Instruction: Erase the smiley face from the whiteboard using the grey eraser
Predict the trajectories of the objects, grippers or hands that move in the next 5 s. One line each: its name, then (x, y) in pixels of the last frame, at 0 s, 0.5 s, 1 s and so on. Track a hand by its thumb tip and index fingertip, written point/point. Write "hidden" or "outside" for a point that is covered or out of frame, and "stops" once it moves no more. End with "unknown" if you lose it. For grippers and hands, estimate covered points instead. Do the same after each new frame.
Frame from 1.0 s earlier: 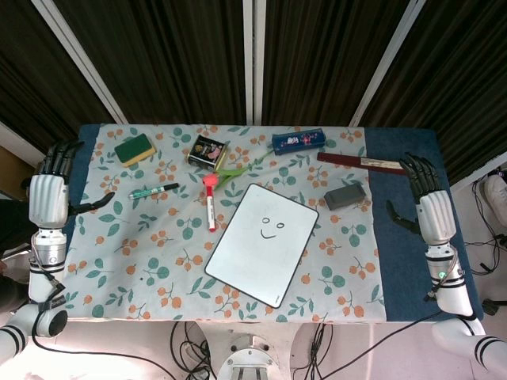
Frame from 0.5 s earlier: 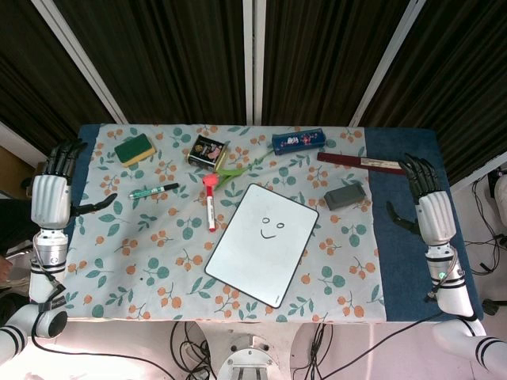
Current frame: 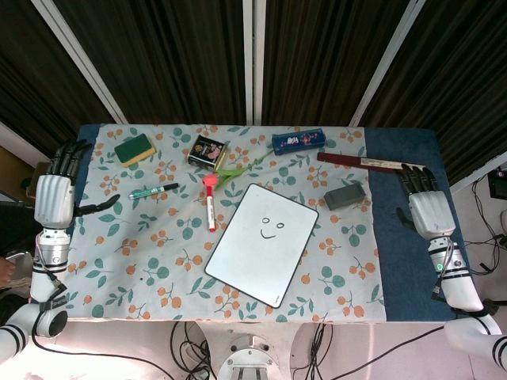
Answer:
grey eraser: (345, 196) (345, 196) (345, 196) (344, 196) (341, 195) (329, 200) (295, 228) (279, 239) (270, 222) (265, 207) (270, 214)
left robot hand: (120, 195)/(92, 144) (123, 196)/(97, 145) (125, 197)/(100, 147) (126, 199)/(102, 150) (125, 202)/(102, 152) (126, 203)/(103, 154) (124, 203)/(101, 154) (121, 205)/(98, 156) (118, 206)/(94, 157) (119, 206)/(96, 157) (123, 207)/(100, 158)
right robot hand: (398, 208)/(397, 172) (379, 210)/(367, 176) (356, 206)/(342, 172) (348, 204)/(335, 177) (343, 203)/(333, 184) (331, 208)/(321, 189) (300, 235)/(286, 218) (285, 245)/(269, 229) (275, 228)/(260, 212) (270, 215)/(256, 197) (275, 221)/(261, 204)

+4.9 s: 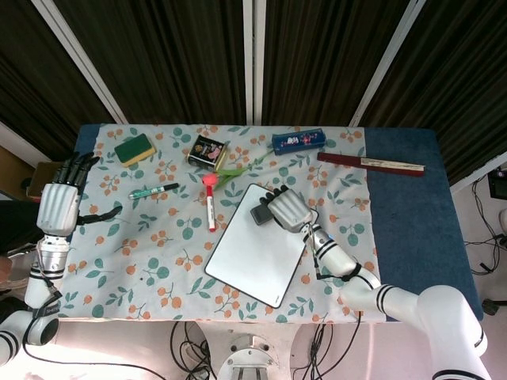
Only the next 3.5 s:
grey eraser: (270, 210) (271, 229) (279, 250) (316, 216) (350, 203) (360, 207) stops
left robot hand: (122, 207)/(99, 158) (128, 209)/(106, 160) (130, 211)/(109, 162) (131, 214)/(109, 164) (135, 215)/(115, 165) (136, 216)/(117, 166) (130, 223)/(111, 173) (99, 251)/(74, 203)
right robot hand: (275, 218)/(261, 200) (277, 236)/(261, 219) (284, 256)/(266, 240) (321, 222)/(307, 204) (353, 211)/(341, 192) (363, 217)/(351, 194) (383, 230)/(370, 192) (474, 264)/(478, 218)

